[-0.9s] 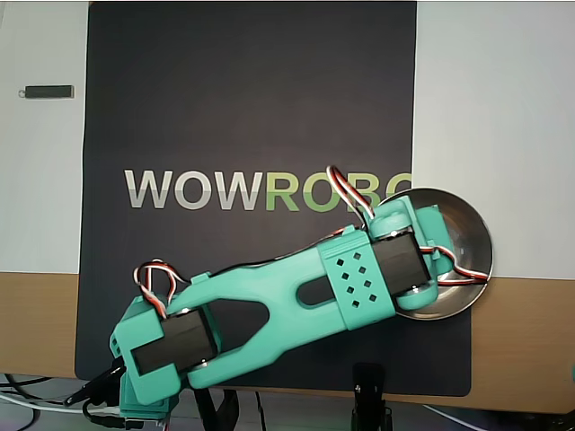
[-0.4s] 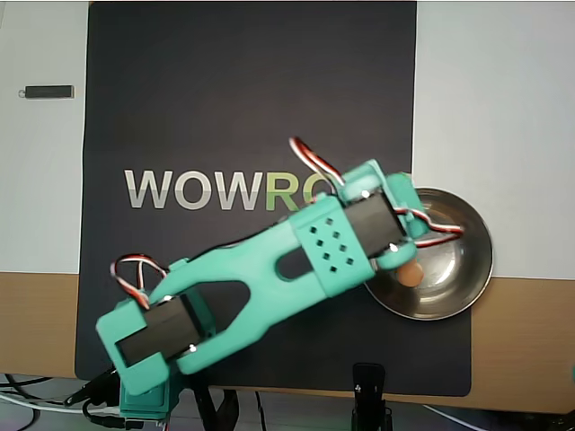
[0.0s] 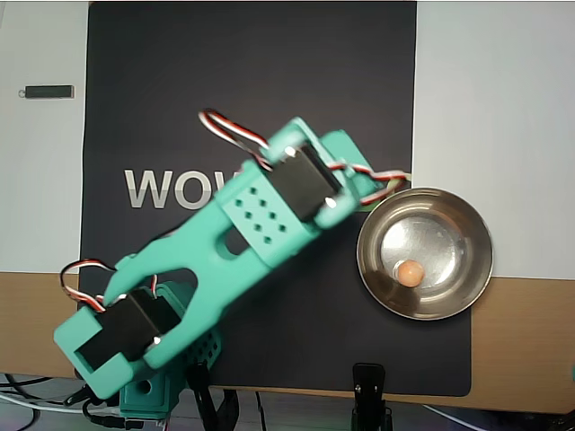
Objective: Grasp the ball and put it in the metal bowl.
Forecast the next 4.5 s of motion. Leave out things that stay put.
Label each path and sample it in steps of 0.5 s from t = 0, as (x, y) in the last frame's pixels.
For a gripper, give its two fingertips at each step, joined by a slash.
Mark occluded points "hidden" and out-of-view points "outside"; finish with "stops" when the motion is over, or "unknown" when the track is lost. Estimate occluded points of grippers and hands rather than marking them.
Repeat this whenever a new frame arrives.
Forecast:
teal robot gripper: (343, 171)/(350, 190) (254, 147)/(257, 165) (181, 134)/(181, 150) (155, 131)/(155, 142) (149, 129)/(149, 136) (147, 128)/(149, 132) (149, 129)/(151, 132) (155, 135)/(157, 138) (160, 139)/(162, 143) (162, 141)/(164, 145)

